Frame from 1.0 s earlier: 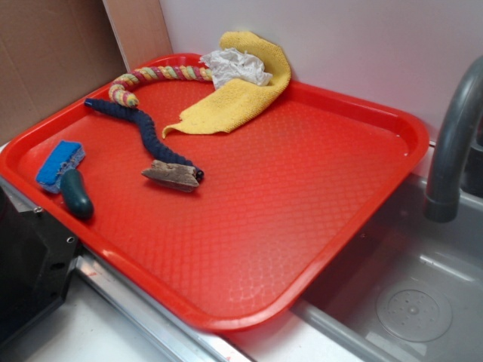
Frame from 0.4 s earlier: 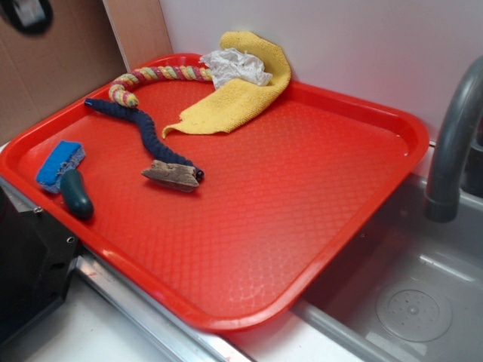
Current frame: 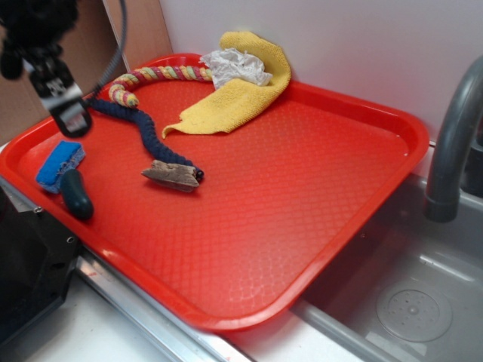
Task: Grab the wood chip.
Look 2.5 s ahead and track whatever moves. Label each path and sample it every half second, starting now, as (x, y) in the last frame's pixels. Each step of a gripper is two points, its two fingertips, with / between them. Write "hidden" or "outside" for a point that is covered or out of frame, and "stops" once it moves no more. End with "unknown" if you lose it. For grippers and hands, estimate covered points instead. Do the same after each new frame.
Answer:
brown wood chip: (172, 176) (175, 176) (178, 176) (177, 181) (163, 174) (120, 166)
dark blue rope: (145, 133) (153, 131) (162, 129) (163, 128) stops
robot's right gripper: (69, 102)/(85, 133) (146, 165)/(150, 206) (184, 170)/(182, 216) (197, 177)/(190, 225) (190, 181)/(187, 214) (130, 162)/(135, 182)

